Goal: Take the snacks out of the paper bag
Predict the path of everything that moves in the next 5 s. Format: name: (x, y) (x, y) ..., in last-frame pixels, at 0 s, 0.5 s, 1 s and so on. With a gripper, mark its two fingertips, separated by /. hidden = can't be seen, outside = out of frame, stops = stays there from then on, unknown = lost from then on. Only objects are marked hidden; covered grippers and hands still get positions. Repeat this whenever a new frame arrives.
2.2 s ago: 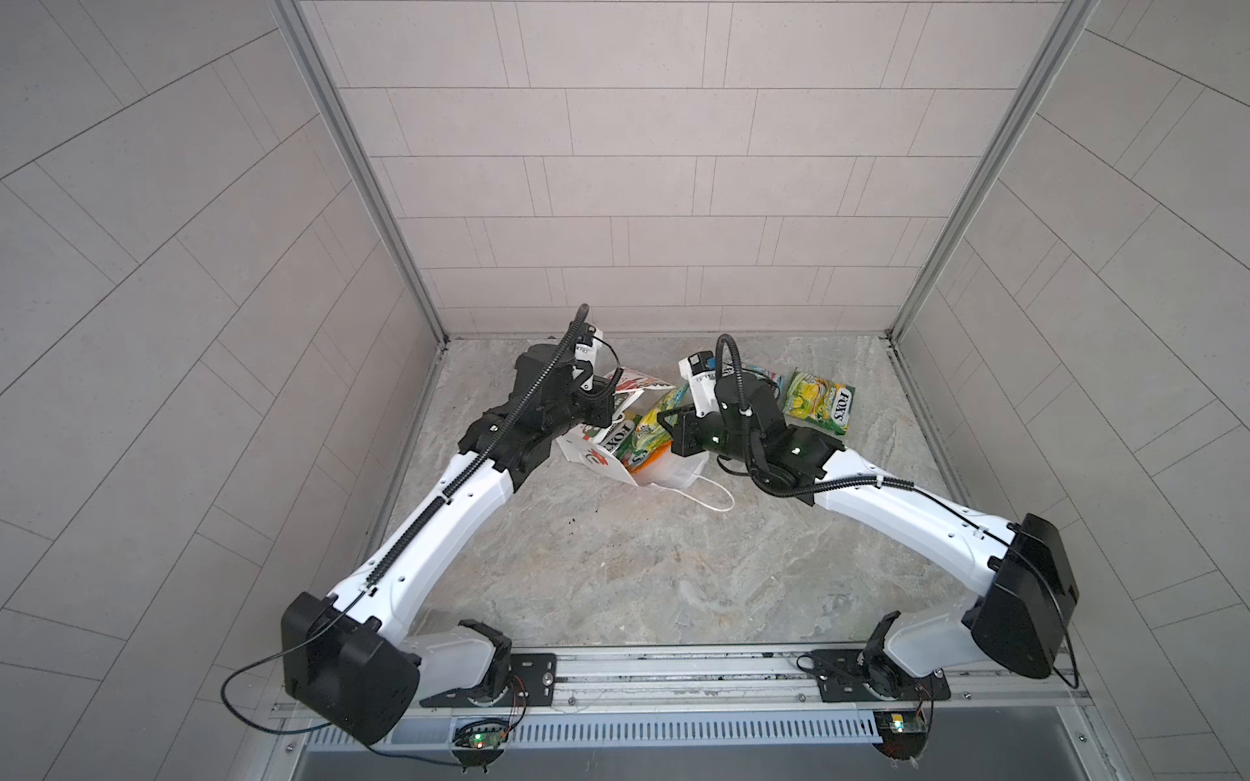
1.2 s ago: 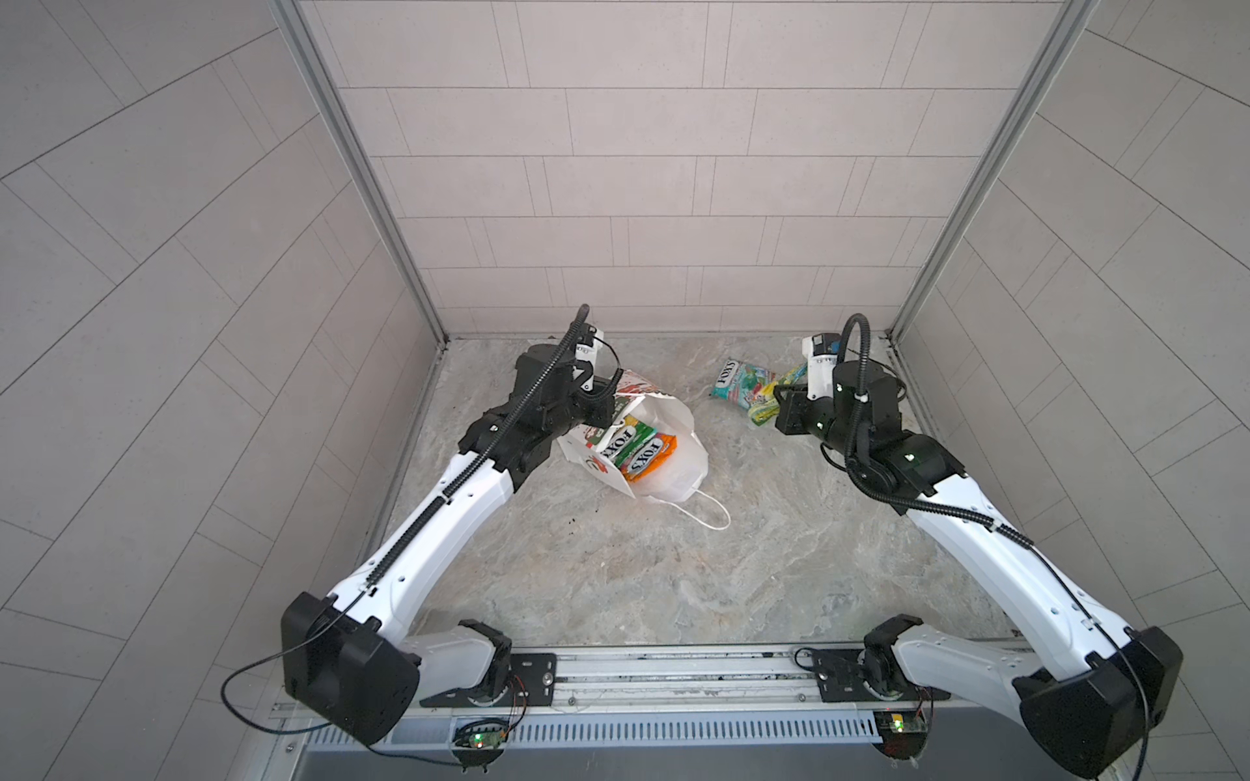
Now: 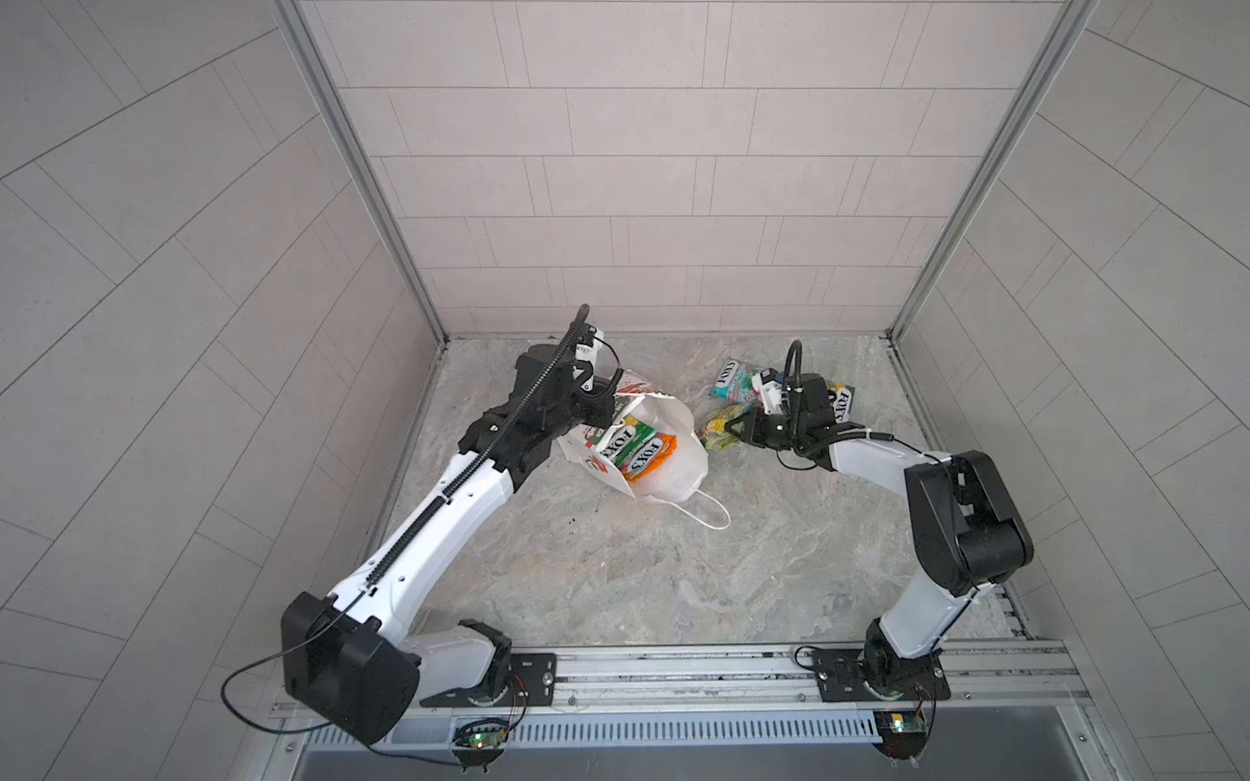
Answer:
right gripper: (727, 424)/(728, 430) (746, 435)/(748, 441) (749, 439)/(752, 445) (755, 433)/(758, 441) (745, 424)/(749, 435) (706, 440)/(712, 451) (668, 464)/(675, 476) (652, 469)/(660, 483) (641, 461)/(648, 476) (635, 457)/(642, 471) (634, 456)/(639, 465)

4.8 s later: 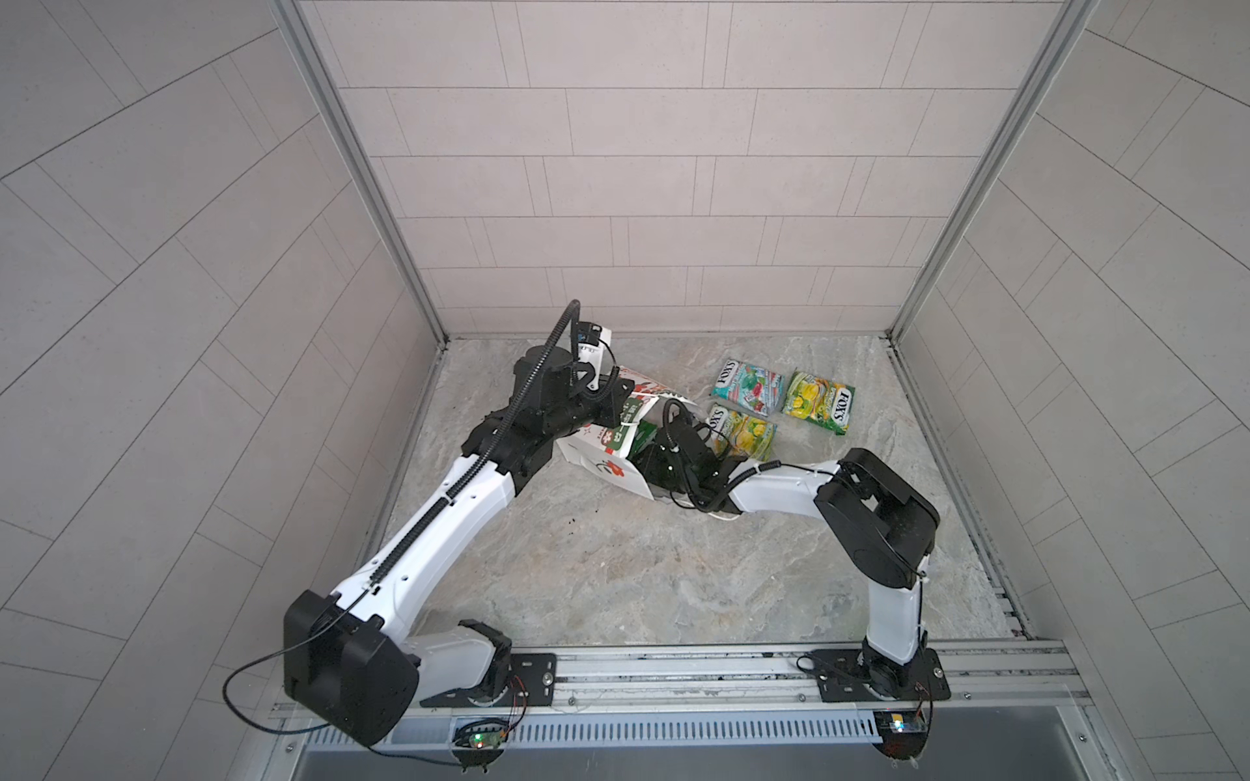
orange candy packet: hidden (633, 453) (643, 451) (654, 445) (702, 422) (750, 400) (779, 409) (796, 439) (802, 451) stops
right gripper: (633, 455)/(639, 467) (637, 457)/(639, 463) (648, 453)/(650, 459) (654, 433)/(656, 439) (701, 411)/(703, 417) (747, 390)/(749, 395) (778, 398)/(780, 404) (798, 426)/(800, 432) (805, 440)/(807, 446) (803, 445)/(805, 451) (814, 453)/(818, 459)

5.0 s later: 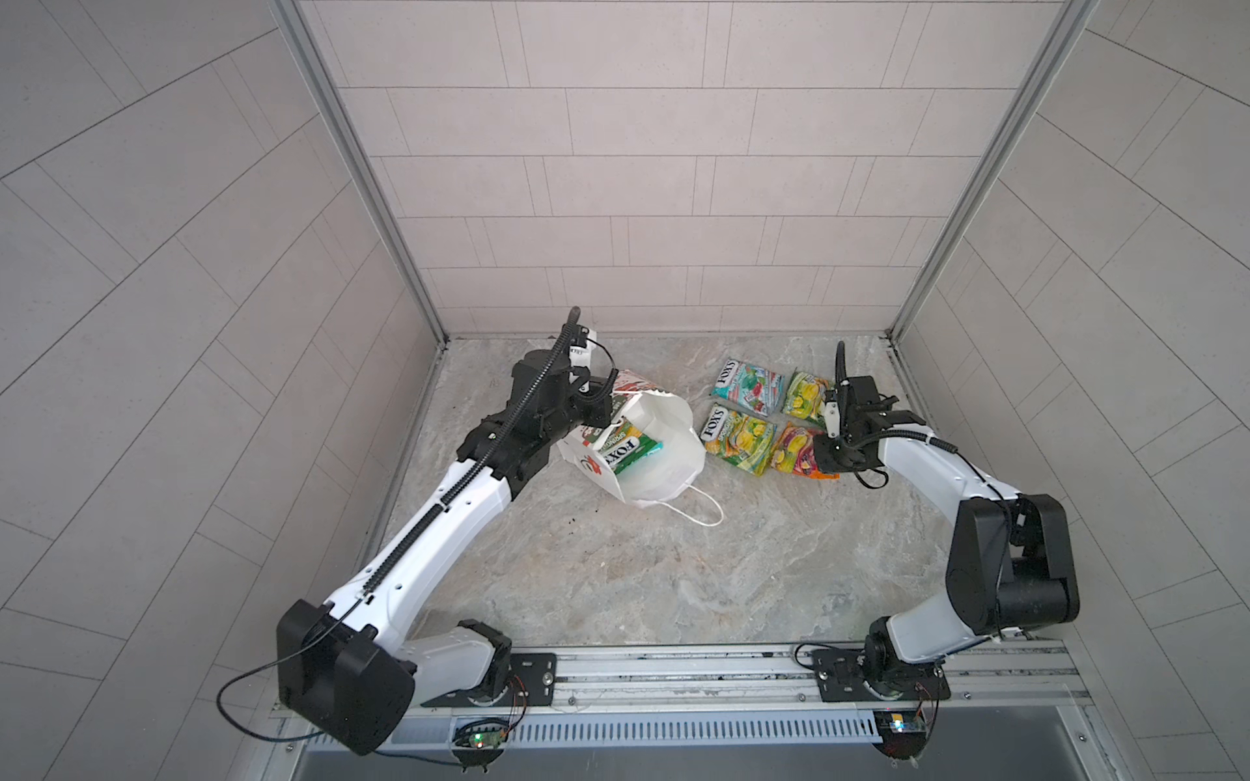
right gripper: (814, 453)/(818, 459) (828, 447)/(834, 461) (766, 437)/(771, 449) (684, 461)/(692, 473) (644, 476)/(654, 487) (633, 466)/(643, 480) (634, 453)/(643, 469) (635, 444)/(642, 461) stops

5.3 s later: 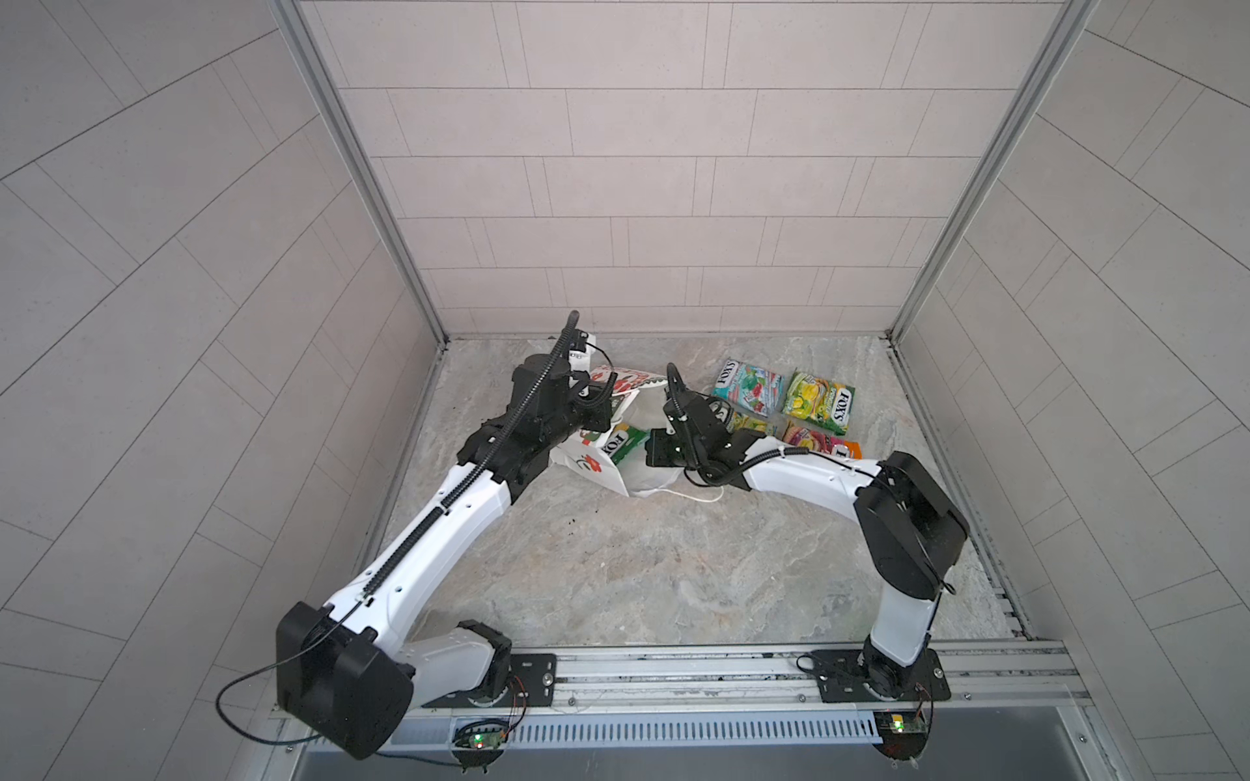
right gripper: (646, 445)/(646, 459) (648, 444)/(654, 460) (630, 453)/(637, 469) (618, 452)/(626, 468) (615, 451)/(623, 467) (612, 447)/(619, 461) (609, 443)/(615, 455) (614, 440)/(620, 451) (625, 438)/(630, 448) (626, 449)/(632, 459) (620, 467)/(628, 478)

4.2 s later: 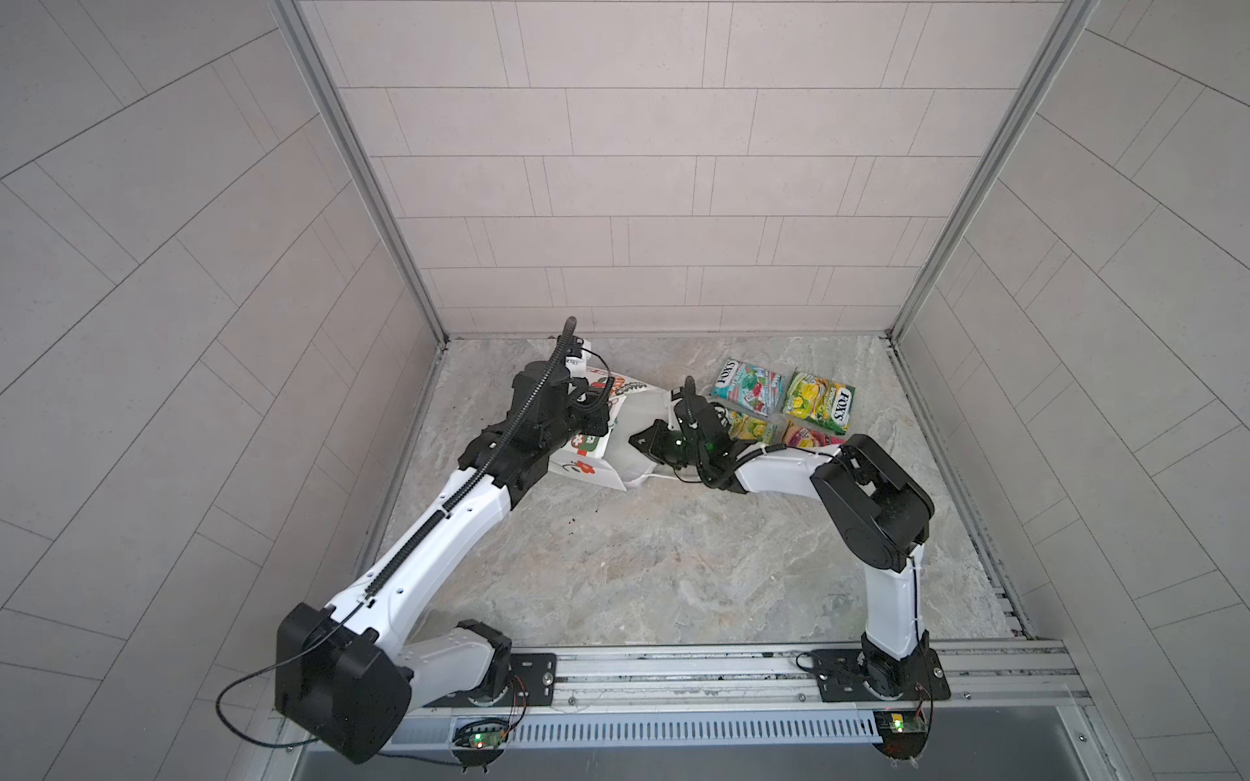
white printed paper bag: (603, 432) (601, 437) (598, 442) (595, 445) (595, 447) (599, 447) (606, 446) (607, 442) (591, 442) (571, 443) (564, 445)
green candy packet: hidden hidden (596, 439) (597, 442) hidden hidden hidden (637, 449) (623, 457) (605, 467) (598, 471)
left gripper: (609, 412)/(603, 418) (614, 405)/(608, 411) (618, 398)/(612, 404) (626, 392)/(620, 398) (637, 388)/(631, 394) (648, 384)/(642, 391) (633, 400)/(627, 406) (626, 414)/(620, 419) stops
right gripper: (629, 437)/(635, 447) (624, 456)/(630, 467) (618, 475)/(626, 486) (604, 468)/(612, 482) (598, 454)/(605, 469) (607, 447)/(612, 459) (623, 451)/(627, 460) (641, 444)/(645, 451) (649, 451)/(655, 460) (656, 464)/(663, 473) (649, 469)/(657, 478)

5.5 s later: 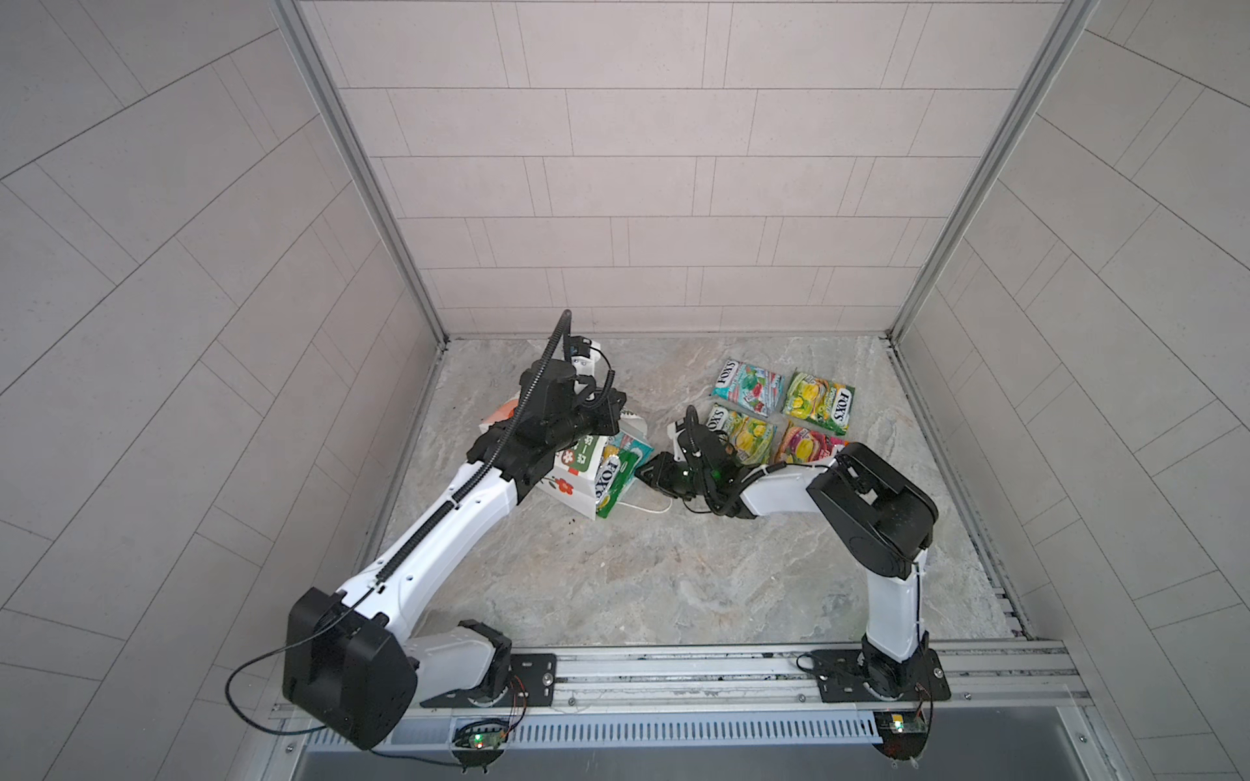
teal candy packet: (621, 459) (621, 458) (623, 455) (643, 456) (706, 480) (760, 508) (787, 521) (805, 531) stops
right gripper: (635, 469)/(643, 478) (633, 464)/(638, 473) (634, 458)/(637, 465) (656, 449)/(658, 455) (711, 467)/(713, 473) (775, 494)/(777, 500) (810, 510)/(814, 517) (810, 492)/(816, 506) (710, 485)/(718, 497) (638, 478)/(647, 490) (623, 471)/(631, 482)

